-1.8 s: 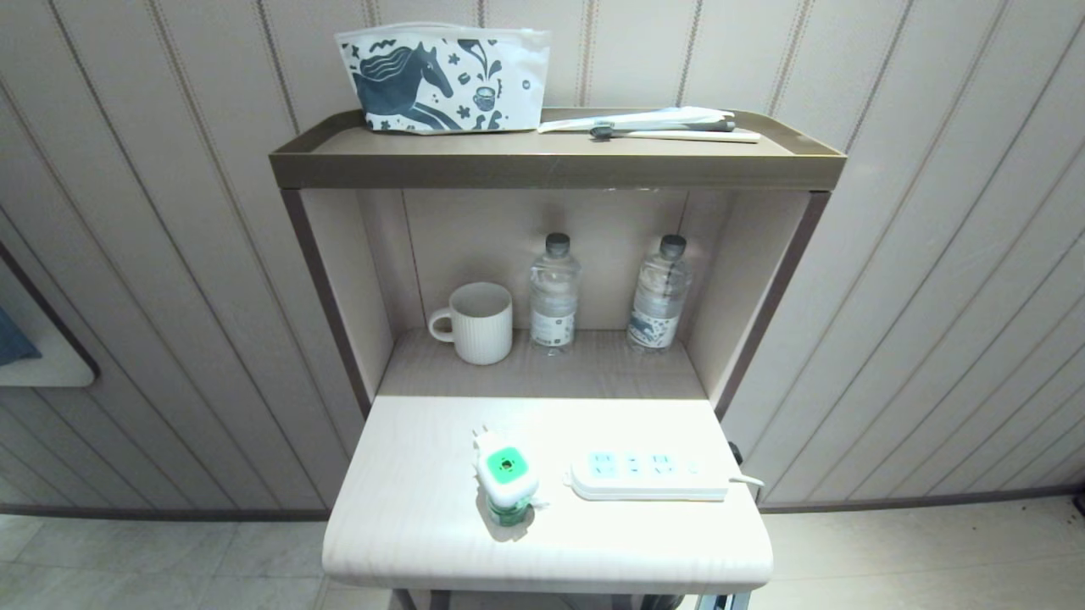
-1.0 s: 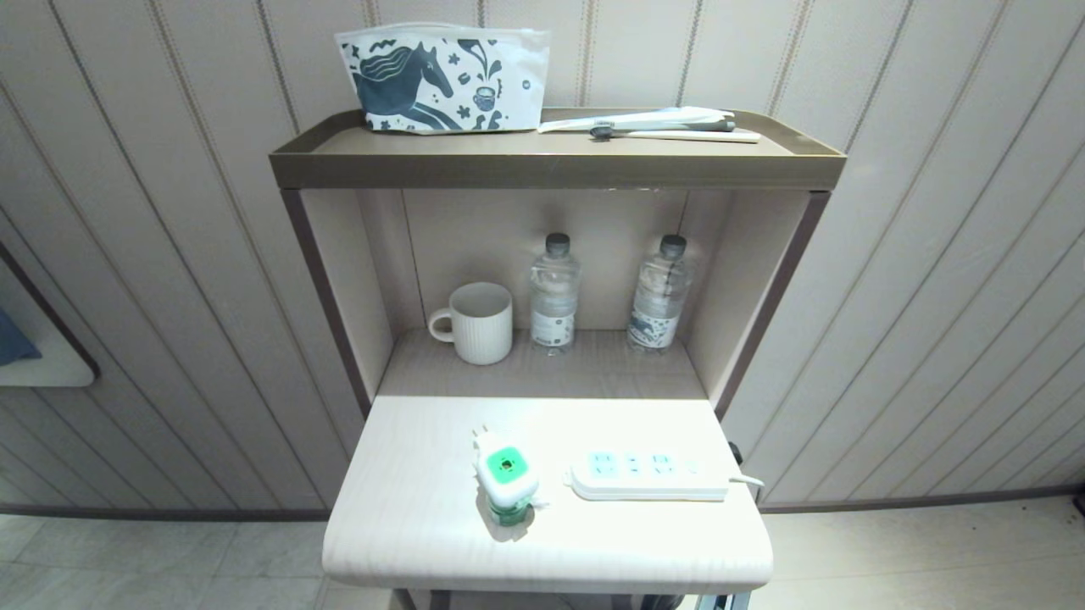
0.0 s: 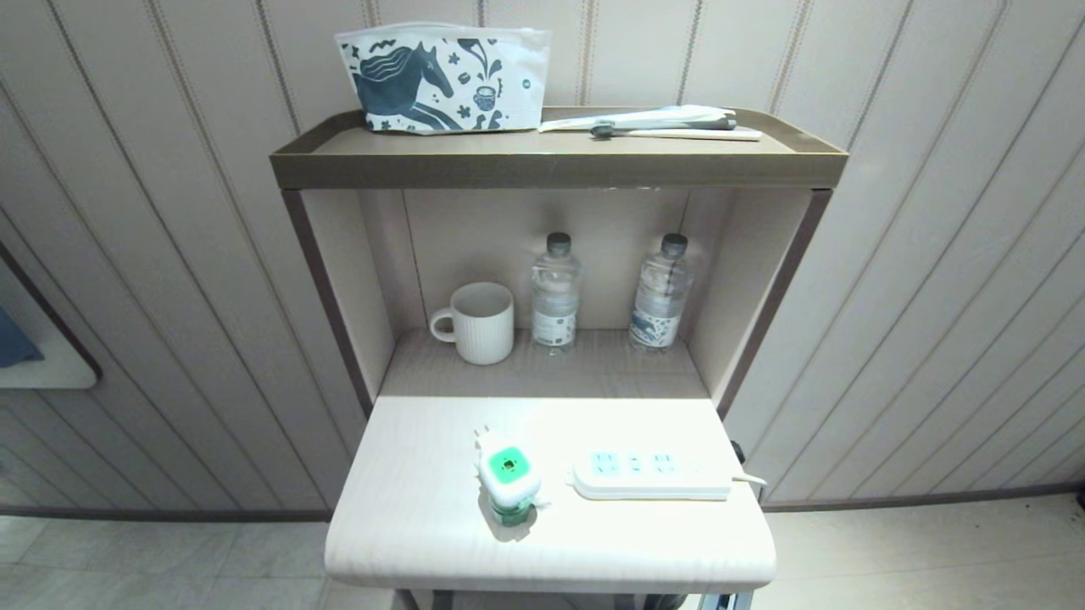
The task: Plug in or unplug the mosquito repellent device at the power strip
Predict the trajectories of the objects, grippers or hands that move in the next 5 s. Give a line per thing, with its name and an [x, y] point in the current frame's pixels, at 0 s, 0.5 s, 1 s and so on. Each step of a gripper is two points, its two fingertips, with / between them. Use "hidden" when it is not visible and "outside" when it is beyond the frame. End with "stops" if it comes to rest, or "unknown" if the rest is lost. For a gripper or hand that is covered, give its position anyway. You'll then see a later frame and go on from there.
green and white mosquito repellent device: [509, 480] [603, 480] [658, 479] [658, 477] [658, 476] [662, 466] [644, 432] [513, 385] [505, 383] [502, 383] [566, 382]

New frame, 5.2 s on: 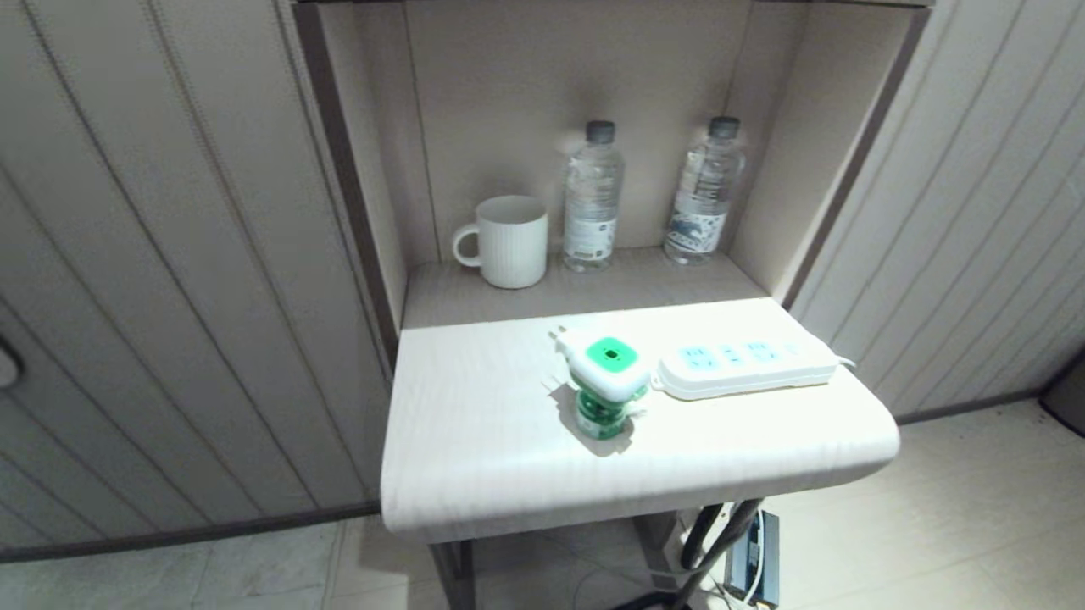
green and white mosquito repellent device: [605, 381] [631, 383] stops
robot's right gripper: outside outside [986, 548]/[986, 544] [845, 402]/[846, 400] [775, 389]/[777, 387] [728, 394]/[731, 391] [699, 419]/[743, 388] [687, 402]/[773, 358] [665, 410]/[767, 355] [615, 387]/[726, 338] [585, 383]/[696, 337]

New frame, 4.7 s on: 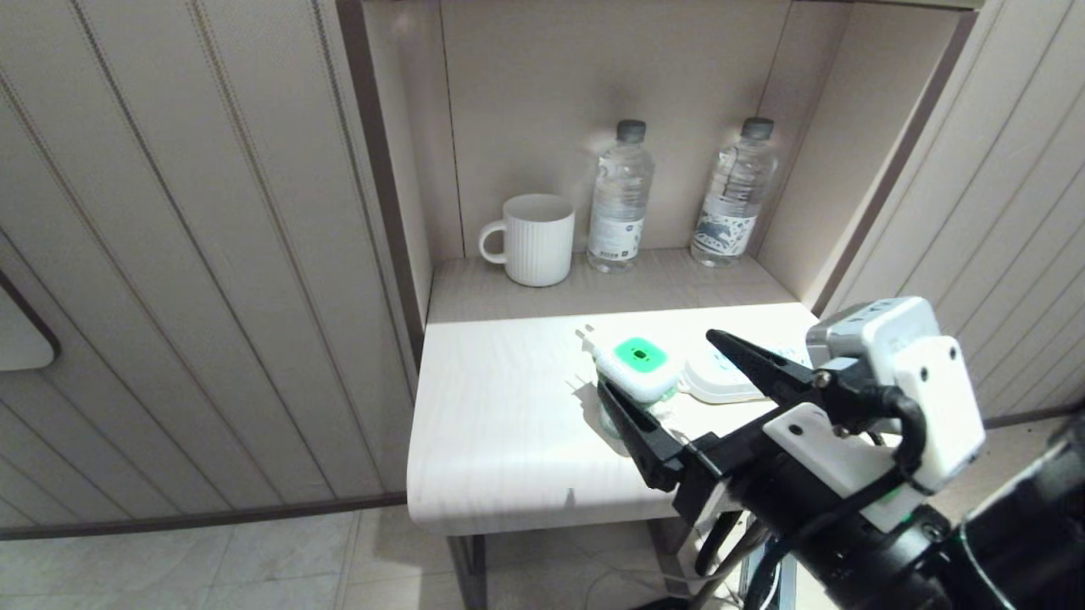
robot's right gripper: [600, 382]/[712, 333] [586, 381]/[696, 336] [574, 388]/[679, 345] [576, 376]/[676, 332] [573, 371]/[673, 328] [561, 359]/[662, 317] [556, 360]/[656, 318] [557, 357]/[655, 316] [554, 353]/[654, 312] [554, 352]/[652, 310] [552, 372]/[646, 318]

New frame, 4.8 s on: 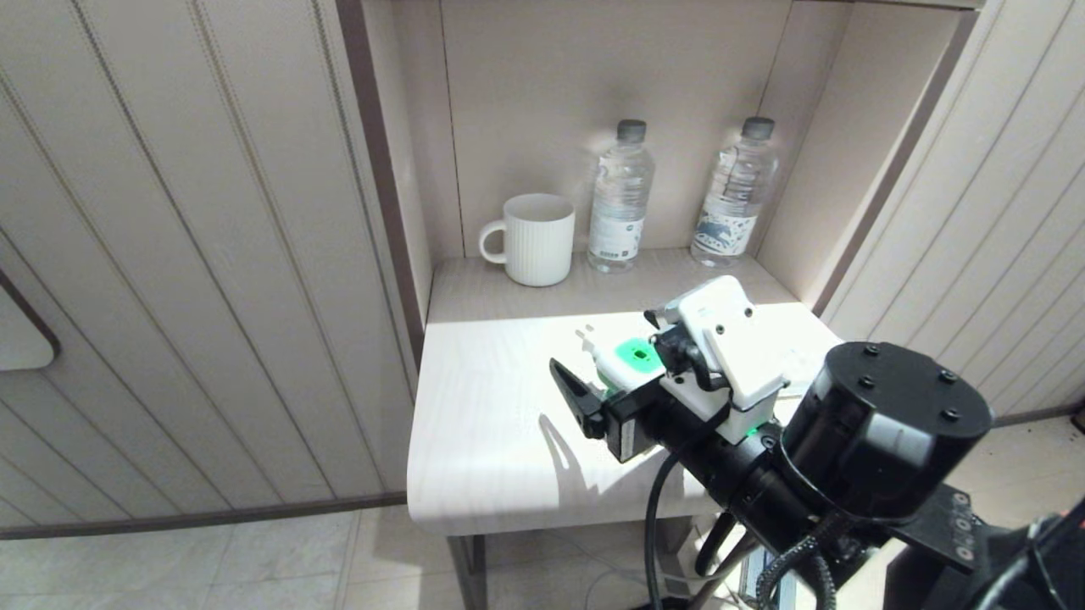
robot's right gripper: [553, 363]/[649, 313] [555, 380]/[649, 324] [557, 384]/[652, 324] [558, 376]/[654, 317] [555, 364]/[650, 305] [557, 362]/[649, 304] [556, 364]/[647, 307] [553, 363]/[644, 308] [552, 354]/[644, 307] stops

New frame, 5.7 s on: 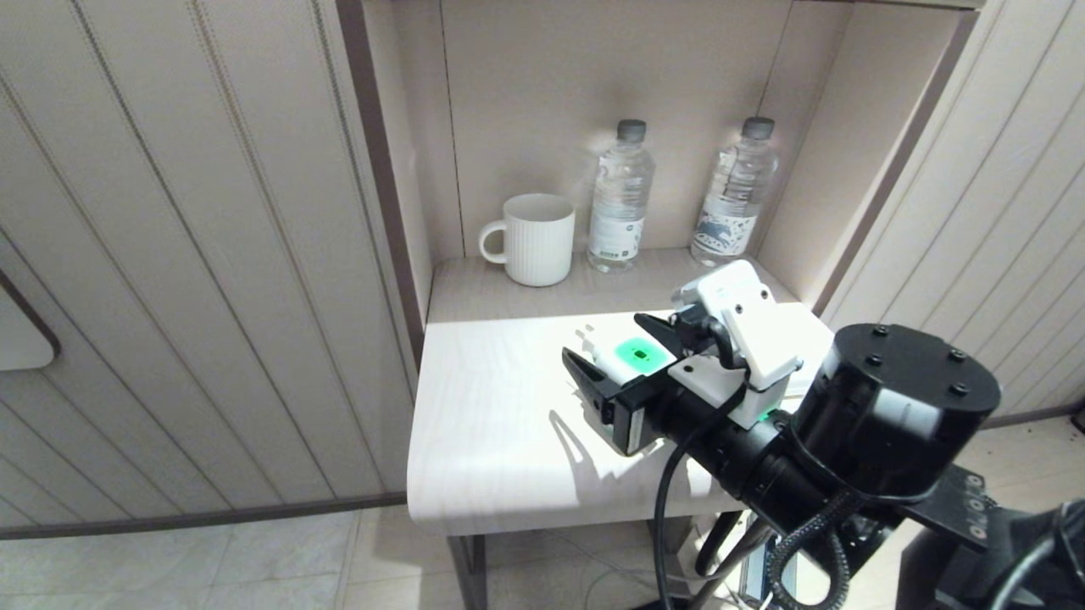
green and white mosquito repellent device: [631, 383] [650, 340] [669, 298] [720, 276] [838, 297] [955, 317] [982, 332] [943, 341] [923, 364] [909, 391] [896, 402]
robot's right gripper: [565, 353]/[638, 317] [575, 350]/[625, 326] [594, 302]/[648, 283] [666, 206]/[732, 189] [807, 201]/[883, 182] [921, 228]/[1001, 208] [881, 272]/[953, 251] [843, 277]/[909, 257] [827, 305]/[891, 285] [811, 340]/[874, 318] [803, 347]/[866, 324]

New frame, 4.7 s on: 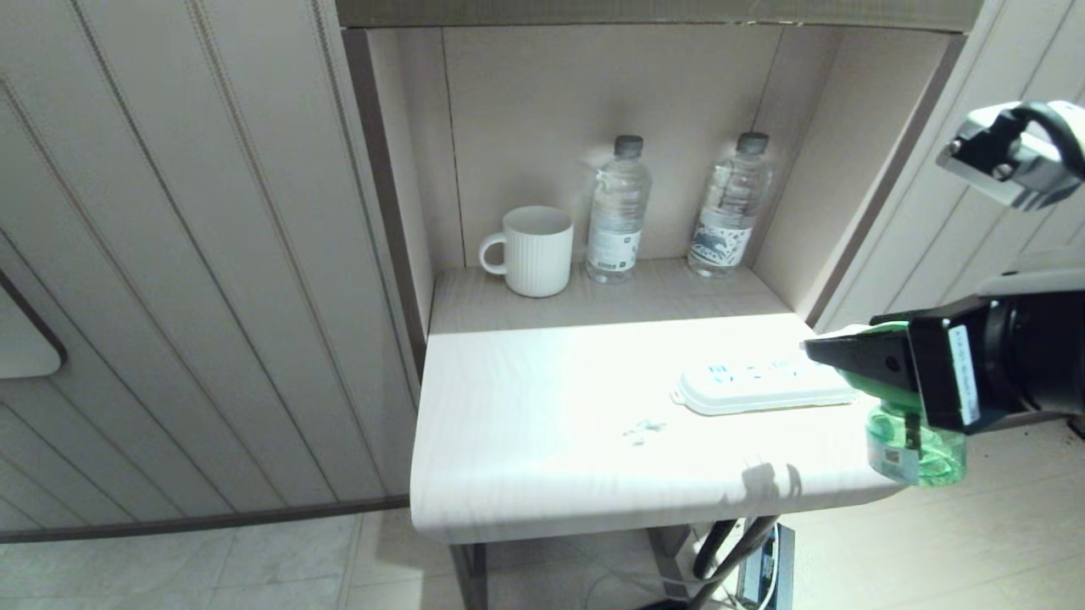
green and white mosquito repellent device: [904, 400] [889, 403] [876, 403] [870, 407] [870, 412] [847, 430] [823, 448] [804, 466] [827, 499] [851, 532] [846, 532]
robot's right gripper: [807, 345]/[870, 322] [795, 350]/[857, 327] [786, 352]/[848, 331] [780, 356]/[842, 336] [781, 363]/[842, 343] [768, 394]/[828, 381] [728, 420]/[777, 415] [746, 446]/[796, 439] [750, 467]/[803, 461] [776, 510]/[827, 501] [797, 540]/[850, 538]

